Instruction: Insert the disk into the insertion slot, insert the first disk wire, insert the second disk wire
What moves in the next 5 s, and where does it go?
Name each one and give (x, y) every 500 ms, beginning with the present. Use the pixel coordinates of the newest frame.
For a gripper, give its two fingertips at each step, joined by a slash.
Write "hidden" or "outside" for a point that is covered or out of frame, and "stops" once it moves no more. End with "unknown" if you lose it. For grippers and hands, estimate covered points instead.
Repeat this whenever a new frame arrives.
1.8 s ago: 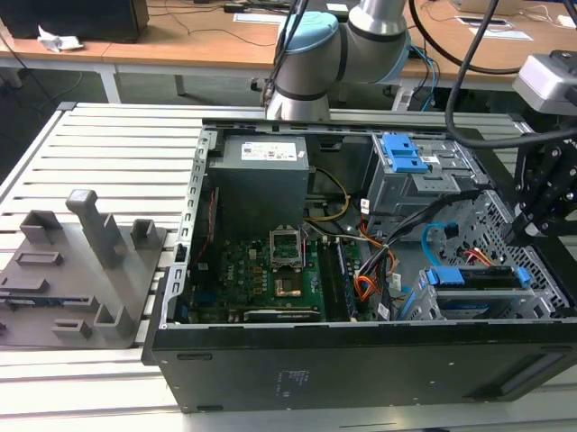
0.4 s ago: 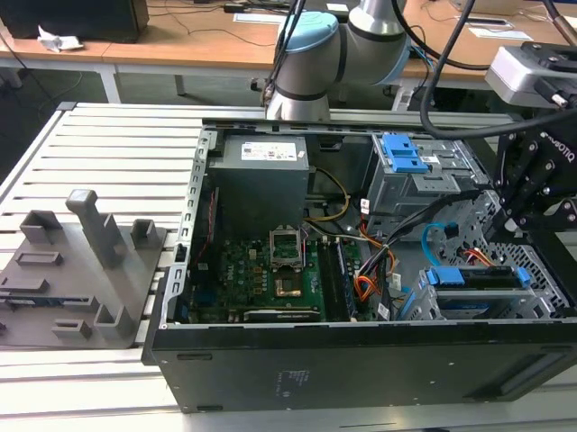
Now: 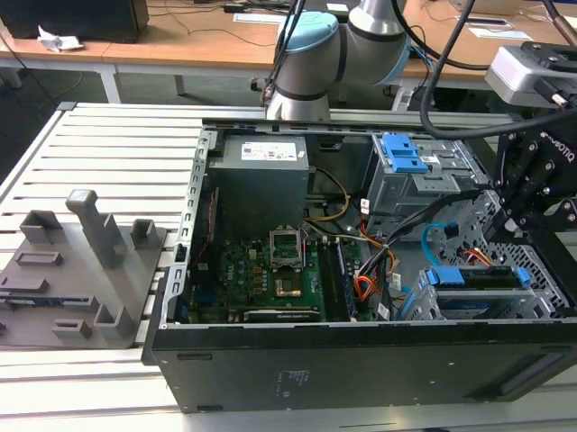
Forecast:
gripper: (497, 237)/(497, 237) (497, 237)/(497, 237) (497, 237)/(497, 237) (494, 233)/(500, 242) (494, 233)/(501, 243) (494, 234)/(503, 244) (492, 234)/(501, 244) (485, 234)/(493, 244) (477, 234)/(486, 245) (470, 234)/(478, 245) (464, 234)/(472, 245)

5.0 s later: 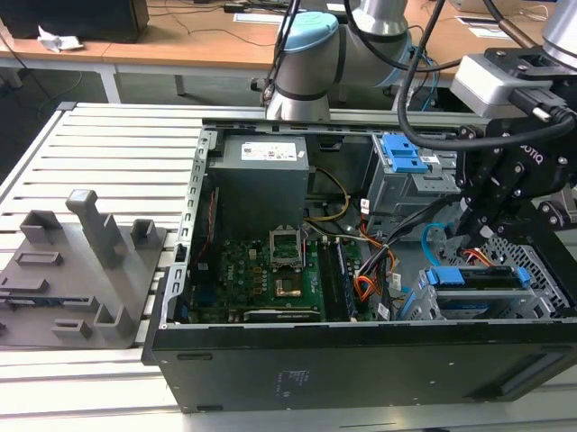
gripper: (464, 234)/(472, 245) (458, 235)/(466, 245) (454, 235)/(462, 245) (451, 229)/(459, 239) (446, 220)/(454, 229) (444, 216)/(451, 225) (447, 221)/(454, 230) (444, 228)/(451, 237) (444, 231)/(451, 240) (446, 233)/(449, 237) (452, 246)/(455, 251)

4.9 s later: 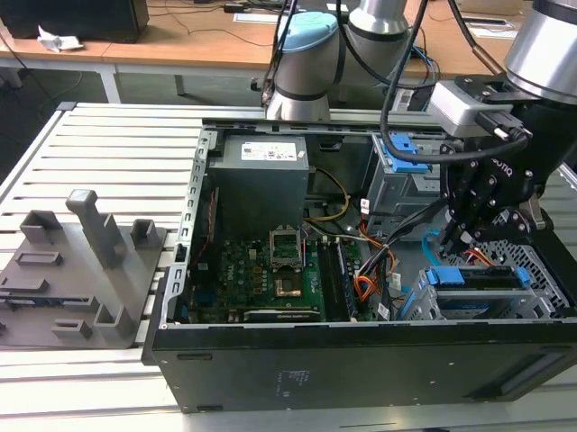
blue SATA cable: (434, 247) (438, 249) (443, 252) (446, 251) (449, 250) (453, 249) (455, 248) (457, 248) stops
gripper: (450, 243)/(454, 247) (459, 262)/(462, 266) (466, 263)/(469, 267) (468, 263)/(471, 267) (472, 262)/(475, 266) (475, 260)/(478, 265) (481, 260)/(484, 264) (482, 262)/(485, 266) (483, 264)/(486, 268) (483, 267)/(485, 272) (482, 268)/(485, 273)

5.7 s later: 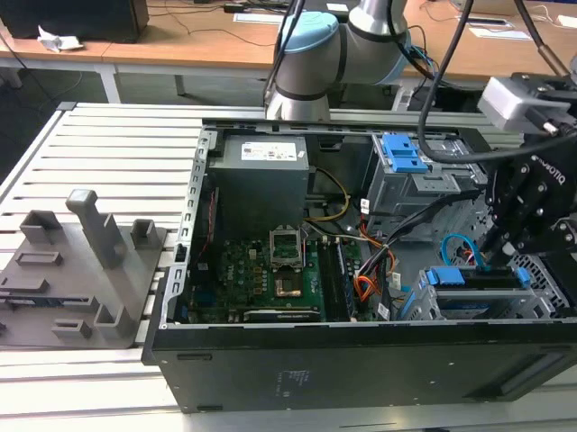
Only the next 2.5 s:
gripper: (490, 253)/(496, 263) (505, 237)/(505, 237) (507, 234)/(507, 234) (506, 234)/(507, 234) (496, 234)/(497, 235) (484, 235)/(484, 235)

